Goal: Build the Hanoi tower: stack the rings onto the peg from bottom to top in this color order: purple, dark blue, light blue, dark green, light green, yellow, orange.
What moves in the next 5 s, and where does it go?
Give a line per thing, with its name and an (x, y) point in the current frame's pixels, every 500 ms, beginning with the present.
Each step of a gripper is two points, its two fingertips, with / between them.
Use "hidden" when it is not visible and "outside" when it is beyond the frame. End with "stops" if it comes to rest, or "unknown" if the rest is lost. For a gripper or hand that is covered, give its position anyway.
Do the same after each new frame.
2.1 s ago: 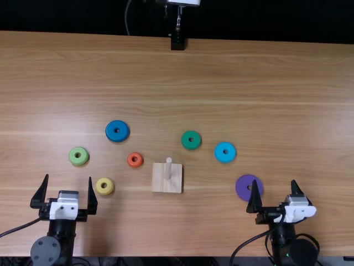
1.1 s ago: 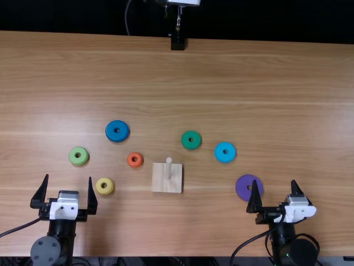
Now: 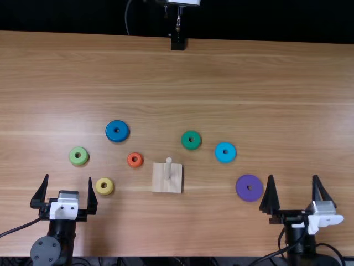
purple ring: (249, 188) (249, 188) (249, 188) (249, 188) (249, 188) (249, 188) (249, 188) (250, 188) (251, 187) (242, 179) (218, 165)
robot's right gripper: (271, 174)/(314, 174) (266, 160)/(307, 160) (254, 155)/(291, 152) (240, 162)/(273, 158) (237, 169)/(269, 165) (235, 180)/(266, 177) (231, 183)/(262, 179) (231, 186)/(262, 182) (234, 186)/(259, 182) (231, 184)/(258, 179) (207, 157)/(235, 147)

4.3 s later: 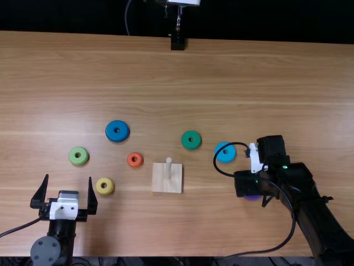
purple ring: (253, 186) (229, 172) (205, 157) (184, 150) (175, 155) (174, 155) (170, 156) (167, 158) stops
robot's right gripper: (235, 184)/(262, 181) (222, 167)/(250, 159) (184, 156)/(212, 140) (166, 157)/(193, 139) (158, 162)/(184, 143) (156, 162)/(182, 143) (150, 165)/(175, 145) stops

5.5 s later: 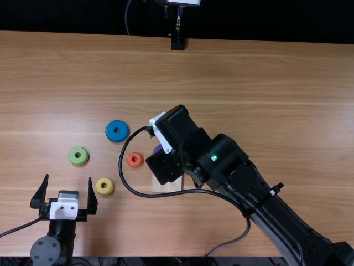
purple ring: (168, 158) (168, 159) (168, 160) (168, 165) (167, 173) (167, 177) stops
robot's right gripper: (151, 164)/(176, 145) (151, 165)/(176, 145) (152, 166)/(177, 147) (147, 163)/(175, 141) (144, 128)/(176, 108) (197, 85)/(235, 74) (261, 122)/(304, 117) (266, 168)/(309, 163) (266, 177)/(307, 174) (260, 177)/(300, 174) (257, 177)/(296, 175)

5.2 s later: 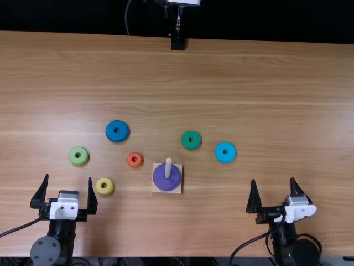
robot's left gripper: (50, 175)/(90, 178) (50, 175)/(90, 178) (50, 175)/(90, 178) (48, 175)/(88, 177) (38, 157)/(83, 161) (68, 128)/(109, 140) (62, 132)/(105, 142) (69, 128)/(109, 138) (81, 111)/(118, 119) (89, 107)/(123, 114) (93, 120)/(125, 127)

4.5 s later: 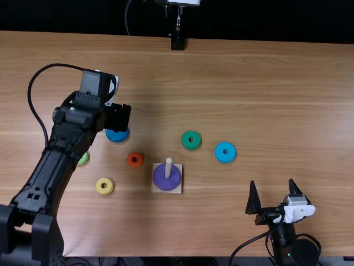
robot's left gripper: (89, 107)/(123, 114) (92, 119)/(124, 126) (100, 121)/(131, 129) (101, 125)/(131, 133) (102, 127)/(132, 135) (106, 129)/(129, 135) (106, 128)/(128, 135) (101, 123)/(126, 131) (115, 134)/(142, 144) (139, 144)/(166, 154) (145, 146)/(174, 155)

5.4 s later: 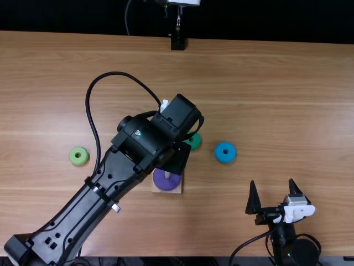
robot's left gripper: (149, 149)/(177, 158) (152, 151)/(180, 160) (152, 151)/(180, 160) (152, 155)/(180, 164) (152, 156)/(179, 165) (155, 159)/(182, 168) (151, 160)/(183, 171) (138, 150)/(174, 158) (116, 106)/(157, 107) (56, 141)/(94, 132) (55, 178)/(88, 170)

